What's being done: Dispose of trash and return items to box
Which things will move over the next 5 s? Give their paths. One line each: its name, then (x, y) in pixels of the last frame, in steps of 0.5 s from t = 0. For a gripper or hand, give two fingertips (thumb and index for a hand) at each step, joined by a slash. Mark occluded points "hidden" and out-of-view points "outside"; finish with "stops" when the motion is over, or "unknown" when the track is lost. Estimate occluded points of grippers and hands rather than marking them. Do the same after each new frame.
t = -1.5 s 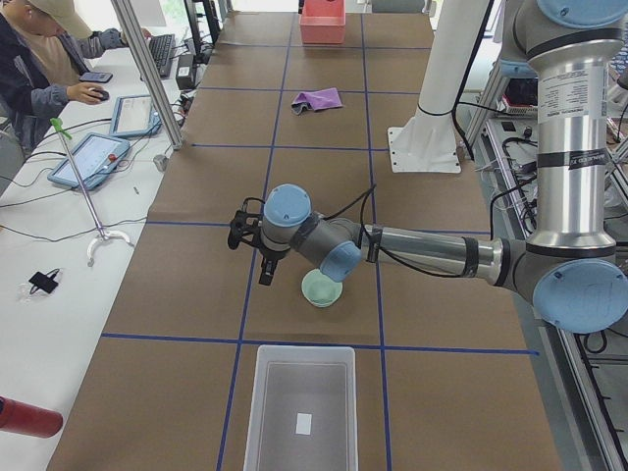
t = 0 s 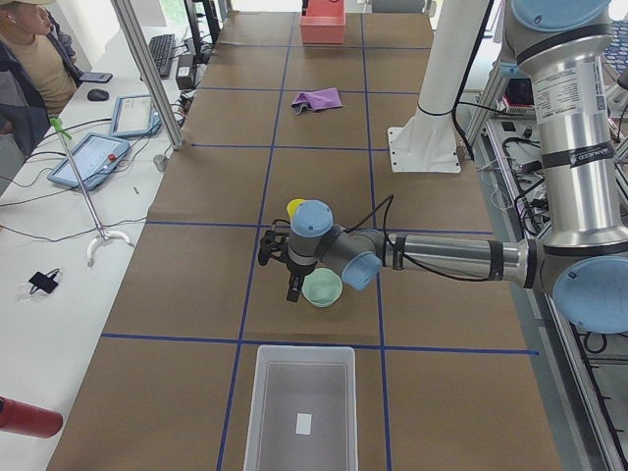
pale green bowl: (322, 287) (322, 287) (322, 287) (325, 279) (325, 279) (325, 279) (325, 279) (325, 279) (325, 273) (321, 286) (309, 340)
hand on the left: outside outside outside (12, 77)/(16, 83) outside outside outside (69, 80)/(74, 86) (86, 83)/(95, 89) (98, 85)/(110, 91) (99, 85)/(111, 91)
hand on the right: outside outside outside (39, 39)/(38, 49) outside outside outside (80, 66)/(87, 70) (115, 46)/(123, 48) (141, 34)/(149, 35) (145, 38)/(154, 39)
robot's left gripper: (292, 297)/(299, 269) (307, 308)/(317, 283) (313, 314)/(321, 294) (325, 290)/(325, 290) (322, 285)/(322, 285) (313, 307)/(318, 289) (319, 304)/(324, 283) (325, 295)/(326, 291) (328, 285)/(328, 284) (318, 294)/(318, 293) (292, 346)/(293, 345)

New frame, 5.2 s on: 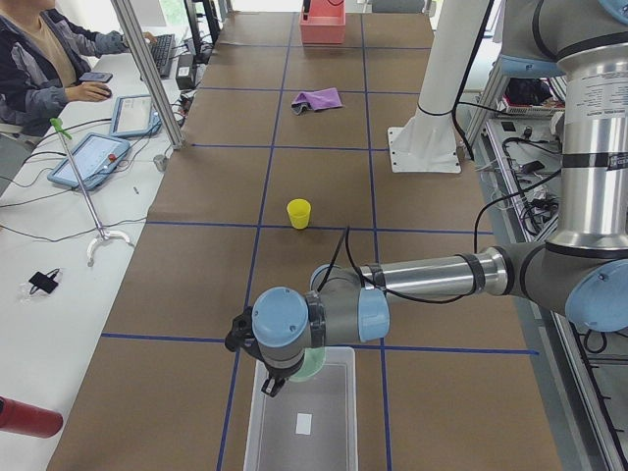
pale green bowl: (304, 360) (309, 415) (330, 433) (322, 450) (316, 457) stops
clear plastic box: (303, 412) (303, 412) (313, 414) stops
hand on the right: (147, 40)/(156, 40) (150, 41)/(159, 41) (153, 42)/(164, 41) (156, 44)/(167, 42) (157, 44)/(168, 42) (157, 44)/(168, 42) (156, 45)/(168, 43) (148, 51)/(157, 52) (139, 57)/(147, 61) (137, 58)/(144, 63) (150, 50)/(160, 50)
robot's left gripper: (286, 376)/(286, 375) (293, 430)/(294, 429) (327, 469)/(327, 468) (322, 469)/(322, 469) outside/(308, 462) (269, 432)/(281, 388) (251, 298)/(257, 264) (270, 231)/(272, 205) (286, 226)/(288, 204) (292, 228)/(294, 208) (293, 232)/(296, 214)
robot's right gripper: (304, 18)/(304, 12) (305, 19)/(304, 12) (305, 20)/(304, 14) (305, 22)/(304, 15) (304, 23)/(304, 16) (302, 24)/(302, 17) (301, 26)/(301, 20) (300, 30)/(301, 24) stops

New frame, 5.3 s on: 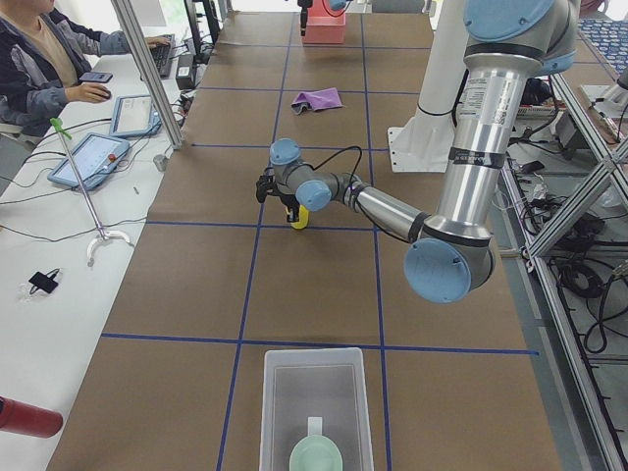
yellow cup: (299, 213) (296, 205) (279, 229) (267, 264) (282, 326) (293, 366) (299, 385) (305, 404) (308, 414) stops
robot's left gripper: (295, 223)/(296, 218) (295, 213)/(295, 212) (271, 229)/(271, 228) (255, 275)/(256, 274) (267, 339)/(268, 338) (289, 395)/(289, 394) (301, 414)/(301, 413) (302, 414)/(303, 411) (272, 386)/(284, 360) (244, 323)/(255, 293) (241, 307)/(251, 278)
robot's right gripper: (302, 34)/(302, 28) (301, 42)/(302, 36) (302, 58)/(304, 51) (304, 69)/(305, 62) (306, 72)/(307, 65) (307, 76)/(308, 69) (310, 80)/(310, 72) (312, 88)/(312, 79) (310, 93)/(310, 84) (310, 95)/(310, 86) (308, 97)/(308, 93)

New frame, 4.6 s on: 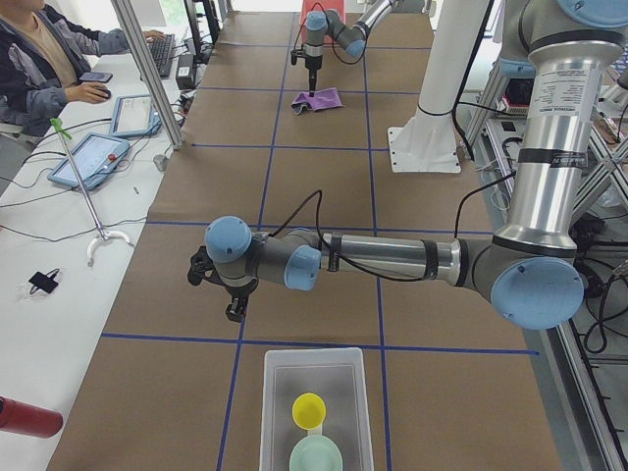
purple cloth: (317, 100) (317, 100) (317, 100) (317, 100) (317, 100) (314, 98) (302, 88) (301, 69) (309, 44) (317, 18) (321, 4)
dark smartphone: (95, 77) (95, 77) (95, 77) (95, 77) (95, 77) (95, 77) (93, 77) (87, 75) (76, 72) (66, 68) (62, 66)
hand on the left: (99, 85)/(111, 91) outside outside (25, 17)/(20, 8) (52, 43)/(53, 40) (83, 74)/(93, 79) (81, 74)/(91, 79) (77, 72)/(87, 78) (70, 69)/(80, 75) (63, 65)/(74, 72) (59, 64)/(71, 70)
hand on the right: (153, 39)/(164, 36) outside outside (49, 5)/(54, 2) (61, 34)/(68, 34) (76, 69)/(85, 72) (74, 68)/(83, 72) (71, 66)/(80, 70) (65, 64)/(75, 68) (60, 61)/(69, 65) (57, 59)/(67, 63)
robot's left gripper: (242, 315)/(252, 286) (241, 306)/(252, 277) (241, 305)/(252, 277) (245, 306)/(255, 278) (246, 306)/(257, 278) (246, 306)/(257, 278) (249, 279)/(255, 252) (260, 229)/(260, 207) (267, 203)/(267, 182) stops
robot's right gripper: (310, 95)/(310, 87) (307, 96)/(307, 95) (304, 90)/(304, 90) (299, 91)/(301, 87) (300, 96)/(304, 89) (302, 96)/(303, 95) (296, 79)/(297, 79) (298, 46)/(298, 46) (310, 15)/(310, 15) outside outside

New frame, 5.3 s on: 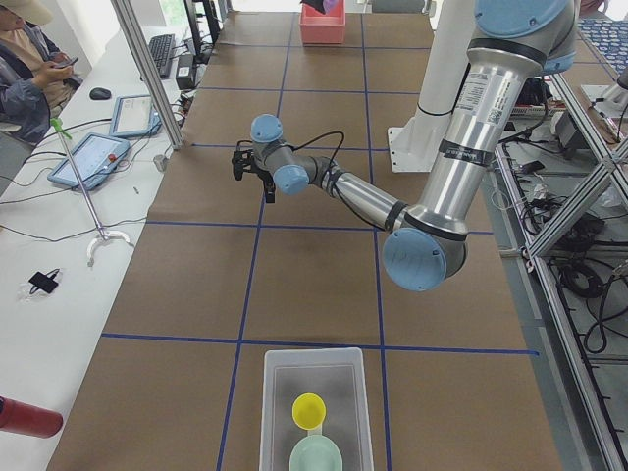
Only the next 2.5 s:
purple cloth: (320, 4) (321, 10) (322, 16) (323, 22) stops
robot's left gripper: (270, 202)/(269, 181) (262, 227)/(268, 202) (245, 289)/(260, 263) (262, 332)/(276, 300) stops
robot's right gripper: outside outside outside (306, 7)/outside stops

